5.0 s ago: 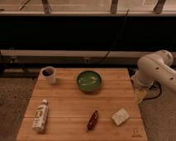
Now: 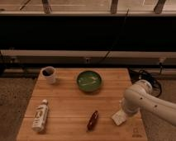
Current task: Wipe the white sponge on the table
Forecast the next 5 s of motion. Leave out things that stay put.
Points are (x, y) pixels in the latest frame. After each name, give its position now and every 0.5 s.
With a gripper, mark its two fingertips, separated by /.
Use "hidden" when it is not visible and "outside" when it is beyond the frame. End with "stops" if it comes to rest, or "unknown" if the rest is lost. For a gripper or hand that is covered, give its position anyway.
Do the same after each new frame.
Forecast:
robot's right gripper: (128, 127)/(117, 107) (128, 127)/(116, 108) (127, 128)/(116, 109) (128, 128)/(115, 110) (128, 129)/(115, 111) (128, 129)/(115, 111) (128, 129)/(115, 111) (128, 128)/(115, 111) (128, 128)/(115, 111) (129, 128)/(115, 112) (127, 126)/(117, 114)

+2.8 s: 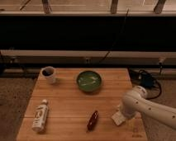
white sponge: (120, 117) (120, 117) (120, 117) (120, 117) (120, 117) (119, 116) (117, 115) (115, 114) (113, 113) (111, 111) (109, 111)
robot's right gripper: (128, 129)/(115, 111) (128, 129)/(115, 111) (128, 128)/(115, 111) (128, 128)/(115, 111) (128, 128)/(116, 112) (124, 123)/(119, 116) (119, 118)/(118, 117) (119, 118)/(115, 114) (116, 115)/(112, 111) (113, 113)/(109, 109) (110, 114)/(106, 110)

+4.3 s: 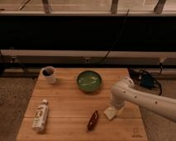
white sponge: (112, 112) (110, 111) (108, 112) (106, 113) (108, 115) (114, 116) (116, 114) (116, 113) (115, 112) (111, 109) (107, 110)
robot's right gripper: (114, 114)/(110, 110) (112, 113)/(108, 109) (108, 112)/(106, 110) (106, 112)/(105, 112) (107, 115)/(106, 115) (115, 116)/(114, 116) (117, 114)/(116, 113) (116, 112)/(115, 111) (114, 111)/(113, 110) (110, 108)/(109, 107) (109, 109)/(108, 108)

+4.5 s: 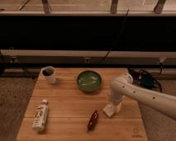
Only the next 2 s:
white sponge: (111, 109) (107, 110) (106, 110) (104, 110) (99, 110)
robot's right gripper: (110, 108)/(109, 107) (109, 109)/(108, 108) (103, 109)/(103, 108) (101, 108)/(100, 108) (97, 108)/(96, 108)

